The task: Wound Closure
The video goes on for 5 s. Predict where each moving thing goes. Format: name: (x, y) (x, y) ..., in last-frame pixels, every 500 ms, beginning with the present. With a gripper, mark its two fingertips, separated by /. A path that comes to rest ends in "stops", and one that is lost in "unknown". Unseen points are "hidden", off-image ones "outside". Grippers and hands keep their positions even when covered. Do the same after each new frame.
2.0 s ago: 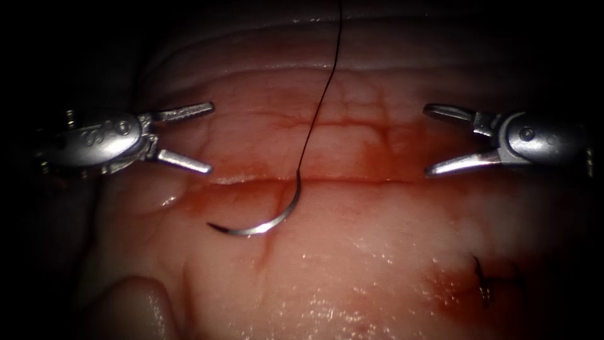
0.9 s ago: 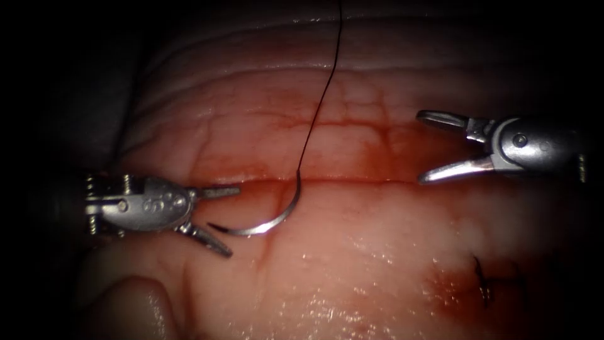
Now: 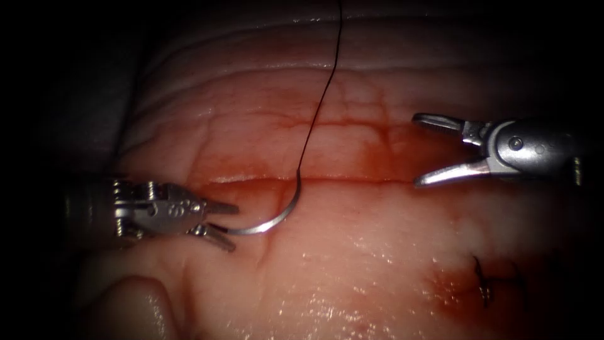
curved suture needle: (269, 219) (262, 192) (267, 159) (258, 163) (249, 168) (248, 179) (258, 181) (256, 180) (272, 161) (293, 162) (300, 163)
black suture thread: (327, 84) (274, 60) (255, 46) (215, 61) (175, 76) (175, 76) (207, 61) (227, 52) (251, 48) (272, 46) (298, 42)
left gripper: (238, 211)/(234, 248) (234, 224)/(234, 235) (241, 197)/(243, 211) (253, 197)/(255, 207) (266, 196)/(268, 203) (240, 170)/(258, 224) (242, 185)/(253, 221) (238, 207)/(241, 218) (252, 194)/(255, 207) (268, 192)/(272, 206) (269, 174)/(281, 215)
right gripper: (412, 118)/(414, 182) (406, 115)/(400, 175) (378, 115)/(361, 161) (361, 132)/(339, 171) (343, 148)/(318, 182) (352, 144)/(327, 180) (356, 143)/(332, 179) (357, 144)/(333, 179) (351, 140)/(325, 175) (339, 129)/(310, 159) (328, 129)/(306, 151)

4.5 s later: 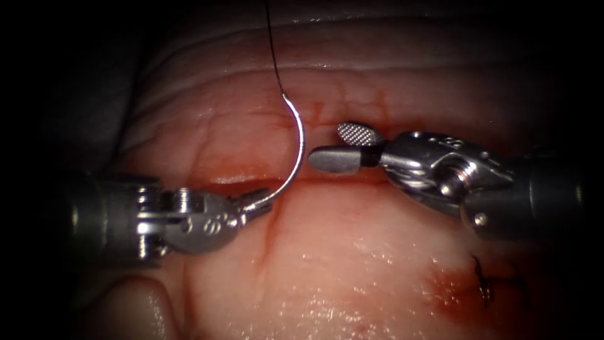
curved suture needle: (293, 162) (300, 163) (307, 164) (313, 165) (319, 167) (325, 169) (320, 169) (317, 172) (302, 167) (306, 159) (310, 162)
black suture thread: (272, 46) (298, 42) (324, 37) (348, 34) (362, 40) (377, 46) (381, 47) (373, 51) (313, 54) (312, 49) (324, 51)
left gripper: (268, 192)/(272, 206) (269, 174)/(281, 215) (271, 156)/(289, 223) (274, 142)/(296, 228) (284, 143)/(296, 216) (293, 144)/(295, 204) (315, 160)/(317, 205) (332, 186)/(331, 195) (322, 171)/(322, 180) (327, 171)/(326, 179) (322, 171)/(322, 191)
right gripper: (339, 129)/(310, 159) (328, 129)/(306, 151) (317, 129)/(303, 143) (309, 128)/(301, 137) (314, 124)/(307, 137) (318, 121)/(312, 138) (315, 115)/(310, 133) (311, 116)/(306, 135) (312, 86)/(292, 144) (306, 87)/(284, 140) (299, 104)/(285, 140)

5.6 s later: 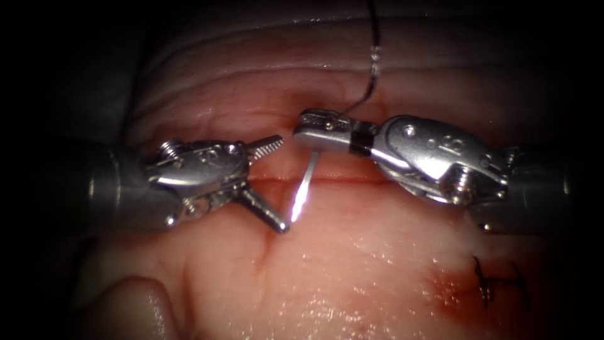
curved suture needle: (313, 165) (298, 142) (267, 123) (251, 130) (244, 130) (241, 132) (238, 136) (237, 159) (240, 178) (237, 172) (235, 166)
black suture thread: (374, 59) (330, 56) (241, 64) (191, 71) (172, 79) (163, 96) (157, 118) (171, 179) (185, 191) (172, 163) (159, 135)
left gripper: (282, 140)/(288, 229) (218, 146)/(230, 224) (235, 177)/(235, 183) (253, 202)/(253, 210) (253, 209)/(253, 218) (251, 213)/(251, 222) (247, 217)/(247, 226) (236, 218)/(236, 228) (236, 217)/(236, 227) (239, 216)/(239, 226) (241, 215)/(242, 225)
right gripper: (300, 116)/(293, 133) (283, 95)/(279, 113) (251, 81)/(248, 98) (233, 82)/(231, 99) (226, 91)/(224, 109) (223, 96)/(221, 114) (220, 102)/(219, 119) (218, 125)/(218, 141) (222, 147)/(221, 161) (220, 143)/(219, 157) (219, 139)/(217, 153)

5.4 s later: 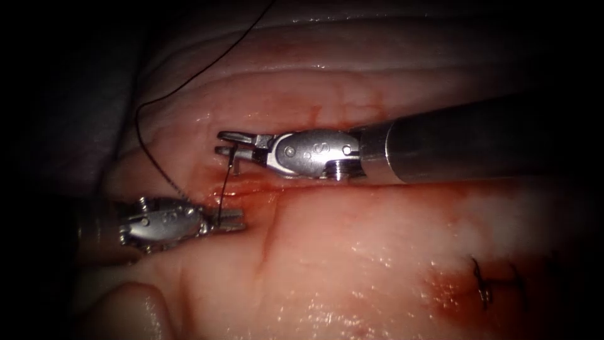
curved suture needle: (233, 161) (231, 154) (231, 157) (233, 168) (233, 186) (235, 185) (237, 179) (243, 189) (244, 190) (238, 191) (230, 201)
black suture thread: (148, 113) (162, 81) (167, 70) (165, 73) (165, 75) (166, 74) (167, 72) (174, 69) (176, 69) (179, 70) (184, 69)
left gripper: (243, 214)/(244, 225) (244, 218)/(245, 230) (243, 222)/(244, 233) (240, 224)/(242, 236) (244, 224)/(245, 236) (240, 225)/(242, 236) (234, 225)/(235, 237) (230, 223)/(233, 239) (243, 210)/(246, 242) (249, 205)/(252, 236) (245, 210)/(246, 226)
right gripper: (218, 135)/(215, 150) (212, 121)/(208, 134) (210, 123)/(205, 134) (210, 136)/(206, 146) (210, 165)/(205, 175) (210, 157)/(205, 167) (210, 139)/(206, 150) (216, 144)/(211, 154) (251, 119)/(244, 138) (272, 103)/(265, 123) (273, 115)/(269, 124)

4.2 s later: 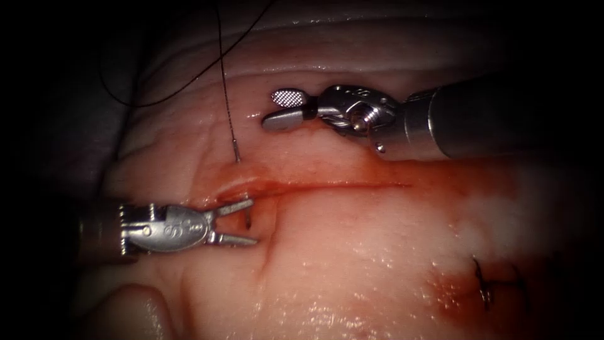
curved suture needle: (243, 185) (235, 195) (225, 204) (210, 195) (203, 131) (214, 97) (253, 144) (256, 149) (260, 154) (262, 155) (265, 155)
black suture thread: (176, 70) (181, 69) (186, 70) (187, 80) (188, 96) (198, 97) (193, 111) stops
left gripper: (252, 202)/(256, 243) (248, 207)/(249, 232) (240, 211)/(240, 224) (222, 198)/(220, 211) (214, 135)/(214, 155) (229, 105)/(231, 124) (260, 170)/(261, 188) (266, 176)/(268, 192) (273, 181)/(275, 196) (275, 183)/(277, 198) (267, 183)/(268, 197)
right gripper: (272, 96)/(262, 122) (272, 108)/(267, 123) (274, 119)/(271, 126) (278, 126)/(276, 133) (282, 125)/(280, 133) (284, 123)/(280, 132) (286, 119)/(277, 135) (276, 127)/(268, 140) (266, 136)/(260, 144) (254, 142)/(247, 151) (251, 142)/(245, 151)

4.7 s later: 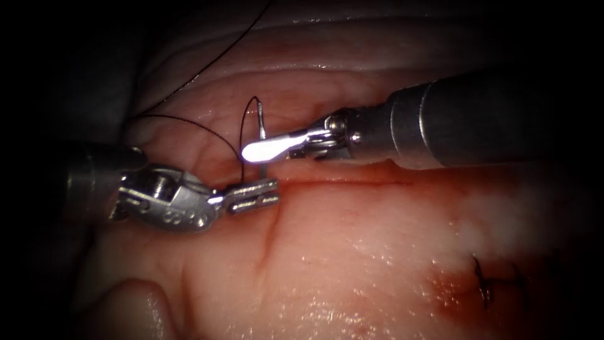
curved suture needle: (262, 156) (266, 155) (270, 154) (272, 158) (271, 166) (264, 166) (253, 161) (249, 164) (245, 167) stops
left gripper: (277, 184)/(278, 199) (261, 183)/(262, 195) (245, 181)/(245, 191) (238, 181)/(238, 189) (246, 184)/(245, 190) (243, 189)/(242, 195) (233, 195)/(231, 201) (232, 195)/(230, 202) (232, 194)/(229, 203) (230, 193)/(228, 206) (224, 192)/(229, 218)
right gripper: (249, 144)/(243, 154) (252, 140)/(246, 149) (255, 135)/(249, 144) (255, 134)/(250, 143) (252, 139)/(248, 149) (246, 133)/(243, 145) (239, 120)/(235, 135) (235, 129)/(232, 144) (232, 138)/(228, 154) (230, 144)/(226, 160) (231, 139)/(227, 154)

